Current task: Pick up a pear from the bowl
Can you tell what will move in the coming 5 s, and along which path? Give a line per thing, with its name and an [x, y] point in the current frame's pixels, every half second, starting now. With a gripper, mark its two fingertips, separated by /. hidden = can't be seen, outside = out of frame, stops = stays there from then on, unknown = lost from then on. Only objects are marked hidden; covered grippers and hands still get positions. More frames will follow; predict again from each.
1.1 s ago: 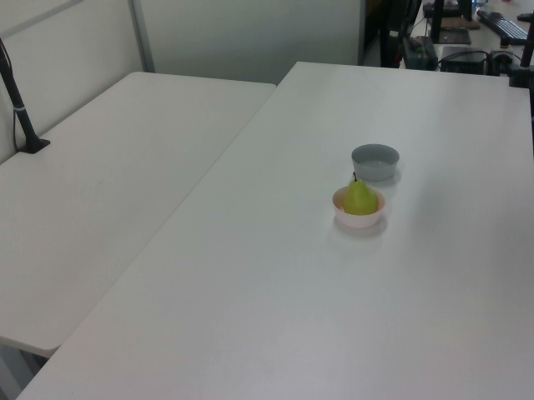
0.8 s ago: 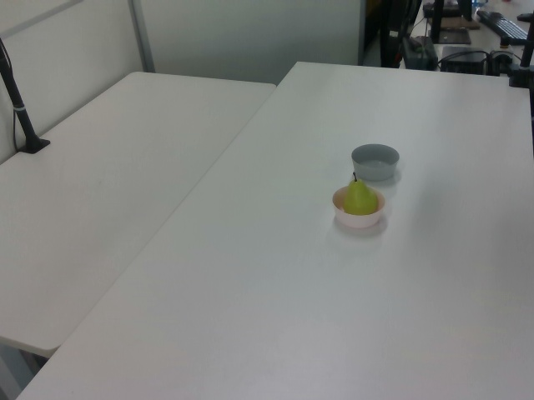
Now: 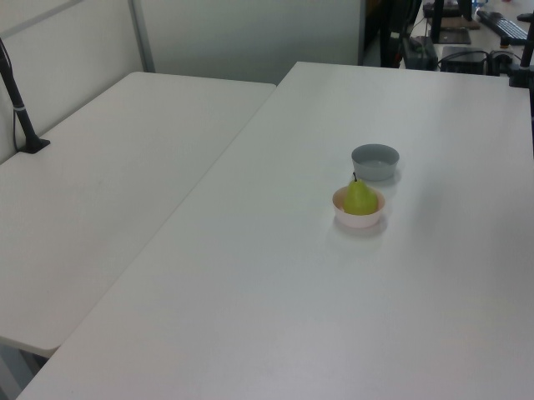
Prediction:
green pear: [360, 200] [360, 200] [360, 200] [360, 200] [360, 200] [360, 200] [359, 199] [357, 176] [369, 122] [382, 77] [395, 51]
gripper: [400, 37]/[393, 49] [392, 56]/[401, 70] [386, 94]/[390, 110] [370, 145]/[371, 163] [362, 175]/[364, 195] [357, 189]/[358, 209] [356, 194]/[357, 210] [356, 171]/[357, 187] [373, 116]/[372, 129] [385, 68]/[382, 79] [397, 45]/[393, 54]

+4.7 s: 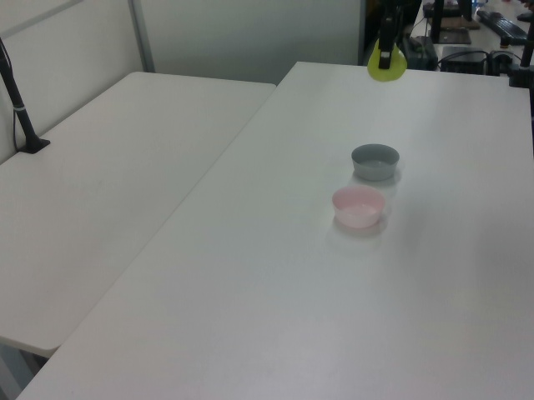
green pear: [386, 61] [400, 45] [416, 51] [420, 93] [418, 120] [418, 130] stops
gripper: [388, 60]/[383, 70] [401, 40]/[399, 49] [417, 37]/[421, 46] [418, 88]/[419, 99] [417, 117]/[415, 129] [419, 125]/[415, 137] [423, 120]/[418, 136] [422, 110]/[417, 126] [425, 73]/[418, 87] [426, 45]/[414, 57] [430, 28]/[417, 39]

